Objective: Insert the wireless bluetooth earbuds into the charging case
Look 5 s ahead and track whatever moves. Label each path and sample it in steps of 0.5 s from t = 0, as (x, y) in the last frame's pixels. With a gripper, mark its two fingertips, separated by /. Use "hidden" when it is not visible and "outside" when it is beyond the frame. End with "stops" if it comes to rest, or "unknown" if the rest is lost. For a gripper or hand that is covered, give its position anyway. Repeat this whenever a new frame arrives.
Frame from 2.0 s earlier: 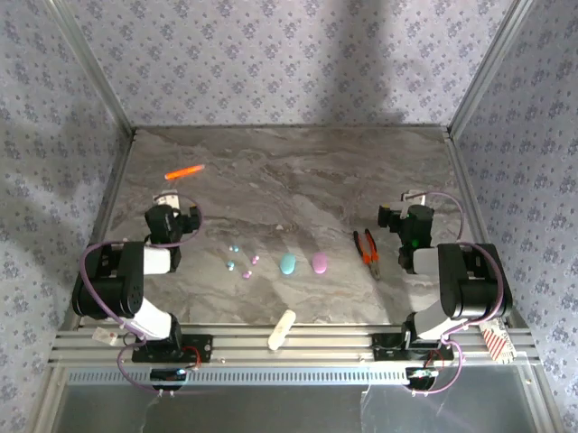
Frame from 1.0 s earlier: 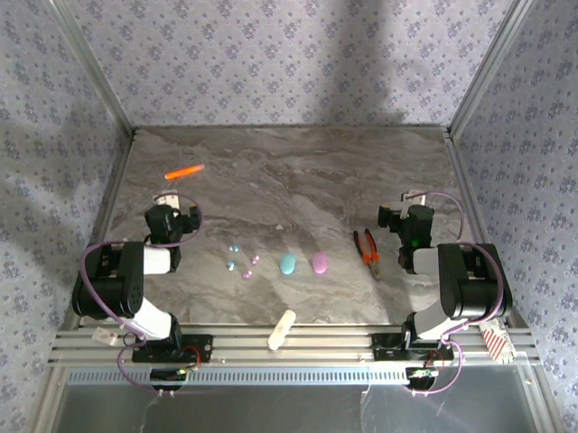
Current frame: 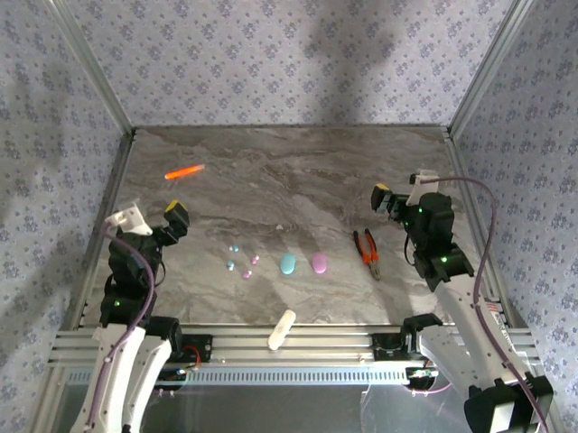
pink charging case: (320, 263) (320, 263) (320, 263) (320, 263) (320, 263) (320, 263) (320, 263) (321, 260) (323, 248) (320, 242) (317, 240)
robot's left gripper: (144, 214)/(176, 203) (159, 233)/(185, 217) (196, 249)/(219, 233) (210, 244)/(234, 232) (209, 243)/(234, 232) (209, 242)/(234, 232) (209, 242)/(234, 232) (224, 243)/(248, 234) (271, 247)/(277, 245) (295, 237)/(299, 235) (301, 238)/(306, 236)
robot's right gripper: (381, 186)/(415, 189) (364, 220)/(394, 226) (323, 250)/(352, 246) (310, 256)/(335, 251) (311, 259)/(332, 254) (310, 260)/(330, 256) (312, 263)/(328, 259) (313, 261)/(327, 258) (319, 243)/(331, 245) (316, 236)/(325, 240) (314, 233)/(321, 237)

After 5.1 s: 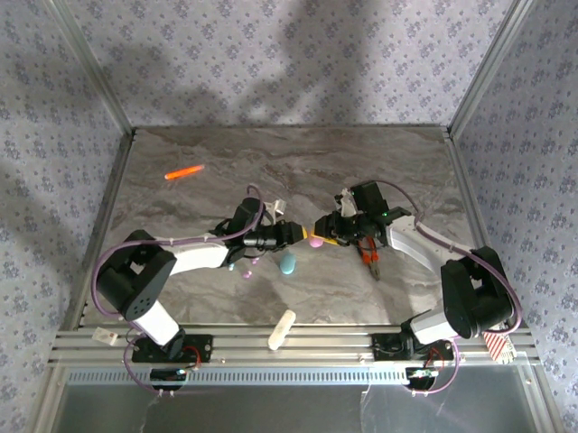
robot's left gripper: (302, 238)/(306, 235) (303, 238)/(308, 236) (301, 238)/(307, 235) (292, 236)/(297, 233) (296, 232)/(297, 232) (299, 238)/(299, 238) (305, 237)/(305, 237) (308, 238)/(309, 238) (314, 239)/(316, 238) (278, 233)/(301, 225) (241, 254)/(267, 246)
robot's right gripper: (314, 233)/(321, 237) (313, 233)/(321, 237) (314, 232)/(321, 236) (317, 229)/(323, 233) (311, 231)/(317, 235) (302, 229)/(309, 233) (304, 228)/(312, 234) (307, 227)/(319, 238) (312, 225)/(327, 237) (311, 235)/(337, 241) (310, 253)/(340, 247)

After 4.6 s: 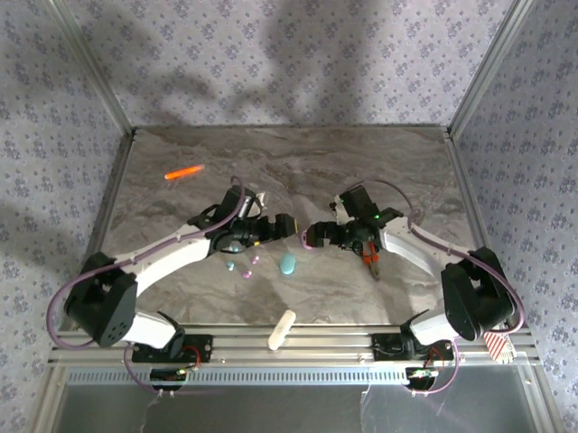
robot's left gripper: (270, 236)/(294, 229) (239, 259)/(265, 250) (248, 257)/(273, 249) (254, 256)/(280, 250) (264, 254)/(289, 249) (253, 246)/(278, 242) (261, 262)/(265, 261) (257, 266)/(259, 266) (254, 262)/(255, 262) (248, 260)/(251, 260) (245, 254)/(250, 254)
robot's right gripper: (310, 241)/(337, 244) (309, 253)/(339, 246) (313, 251)/(343, 245) (318, 247)/(349, 243) (320, 249)/(351, 246) (319, 248)/(350, 245) (319, 249)/(346, 246) (320, 248)/(346, 246) (321, 246)/(347, 245) (315, 249)/(343, 246) (320, 248)/(347, 241)

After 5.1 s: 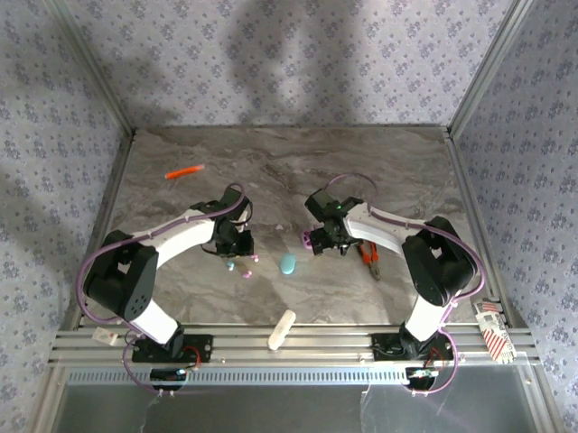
robot's left gripper: (244, 254)/(250, 253) (244, 254)/(249, 253) (243, 256)/(249, 255) (245, 254)/(256, 252) (245, 260)/(260, 256) (250, 257)/(266, 254) (257, 251)/(273, 248) (263, 250)/(279, 247) (255, 251)/(273, 249) (262, 252)/(280, 251) (260, 251)/(278, 251)
robot's right gripper: (322, 247)/(349, 240) (330, 242)/(357, 235) (331, 232)/(358, 226) (332, 226)/(360, 221) (332, 234)/(361, 230) (335, 235)/(363, 233) (335, 235)/(364, 233) (338, 237)/(366, 236) stops

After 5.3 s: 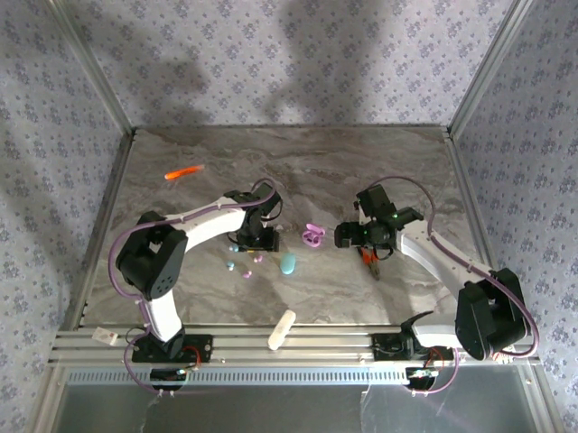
pink earbud: (258, 258) (258, 259) (259, 260) (259, 261) (259, 261) (259, 261) (259, 260) (259, 256) (266, 246) (283, 236) (299, 235)
robot's left gripper: (254, 250)/(272, 251) (258, 255)/(273, 256) (257, 252)/(269, 254) (254, 252)/(262, 257) (259, 256)/(265, 260) (259, 257)/(264, 261) (259, 257)/(263, 261) (256, 254)/(260, 257) (266, 236)/(271, 236) (284, 231)/(288, 231) (302, 233)/(306, 234)
robot's right gripper: (341, 240)/(368, 240) (342, 240)/(367, 241) (342, 241)/(368, 241) (349, 236)/(380, 238) (356, 235)/(386, 239) (357, 235)/(385, 239) (357, 235)/(386, 239) (357, 235)/(385, 240) (351, 241)/(378, 245) (345, 246)/(373, 249) (347, 246)/(375, 249)

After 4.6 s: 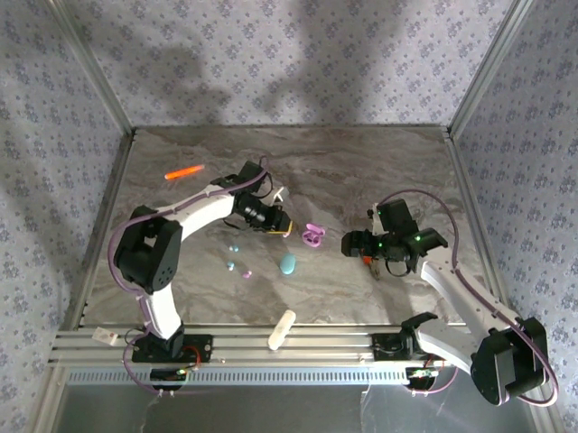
pink earbud: (286, 234) (302, 235) (310, 236) stops
robot's left gripper: (286, 231)/(290, 231) (302, 233)/(306, 234) (306, 231)/(309, 232) (307, 233)/(310, 234) (307, 235)/(310, 236) (306, 234)/(312, 236) (305, 233)/(312, 236) (302, 230)/(310, 233) (277, 227)/(284, 228) (283, 234)/(287, 234) (294, 241)/(297, 241)
robot's right gripper: (346, 246)/(373, 249) (347, 246)/(375, 249) (347, 246)/(375, 249) (348, 246)/(375, 249) (348, 246)/(376, 249) (348, 246)/(376, 249) (348, 246)/(376, 249) (348, 246)/(376, 249) (338, 252)/(366, 252) stops

